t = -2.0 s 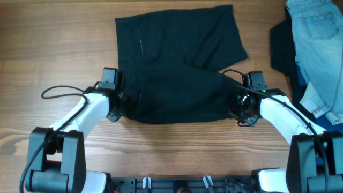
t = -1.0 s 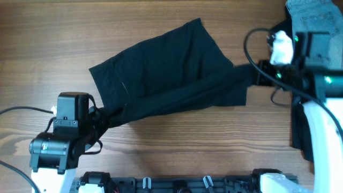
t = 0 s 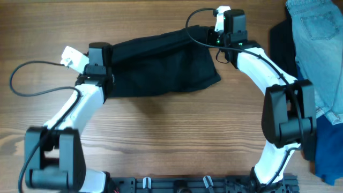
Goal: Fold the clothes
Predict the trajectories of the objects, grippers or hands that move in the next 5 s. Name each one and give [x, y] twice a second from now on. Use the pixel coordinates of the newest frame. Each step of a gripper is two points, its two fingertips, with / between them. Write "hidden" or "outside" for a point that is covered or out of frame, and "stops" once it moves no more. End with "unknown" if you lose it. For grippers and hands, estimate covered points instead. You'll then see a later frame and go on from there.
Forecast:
black shorts: [161, 64] [160, 63] [158, 63] [156, 63] [152, 61] [159, 63] [172, 68] [173, 70] [174, 76] [171, 80] [151, 77]
robot's left gripper: [84, 62]/[85, 60] [65, 68]/[84, 50] [98, 80]/[119, 74] [93, 55]/[114, 48] [81, 68]/[103, 56] [88, 85]/[111, 74] [85, 87]/[107, 75] [101, 76]/[120, 67] [123, 71]/[123, 70] [110, 74]/[111, 74] [100, 57]/[101, 57]
robot's right gripper: [207, 31]/[208, 31] [203, 39]/[225, 40] [195, 44]/[216, 42] [195, 50]/[216, 49] [181, 57]/[191, 55] [185, 82]/[194, 83] [197, 83]/[210, 85] [206, 55]/[226, 58] [214, 50]/[231, 53] [209, 65]/[221, 68] [200, 81]/[202, 82]

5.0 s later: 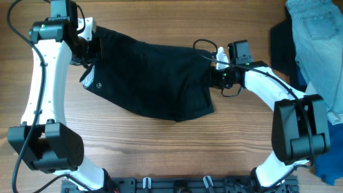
black shorts: [151, 77] [171, 80] [180, 83] [186, 81] [186, 81] [186, 81] [172, 58] [109, 39] [74, 36] [76, 36] [77, 36]
robot's left gripper: [100, 57]/[101, 57] [149, 53]/[150, 53] [192, 64]/[192, 64] [179, 72]/[202, 73] [194, 94]/[208, 116] [196, 96]/[204, 119] [209, 81]/[209, 82] [113, 33]/[114, 33] [98, 25]/[119, 18] [76, 44]/[103, 48] [87, 69]/[111, 71]
robot's right gripper: [200, 81]/[202, 82] [202, 86]/[202, 86] [201, 79]/[201, 79] [259, 32]/[264, 41] [257, 44]/[264, 54] [256, 47]/[265, 57] [258, 49]/[268, 59] [258, 51]/[268, 61] [253, 52]/[263, 61] stops

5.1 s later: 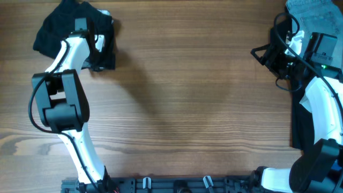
black shorts: [78, 35] [79, 32] [80, 29] stops
robot's left gripper: [90, 66]/[113, 67] [101, 51]/[123, 50] [74, 44]/[104, 41] [73, 44]/[104, 41] [73, 44]/[103, 41] [73, 44]/[103, 41] [73, 44]/[103, 41] [72, 44]/[103, 41] [59, 66]/[94, 63] [88, 100]/[116, 100] [82, 96]/[113, 98]
robot's right gripper: [253, 52]/[264, 61] [252, 55]/[264, 65] [261, 72]/[290, 71] [266, 84]/[298, 82] [239, 102]/[268, 92] [235, 105]/[263, 97] stops

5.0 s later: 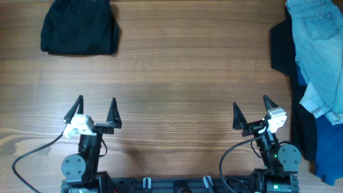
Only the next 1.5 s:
robot's left gripper: [82, 96]/[113, 98] [92, 101]/[120, 104] stops

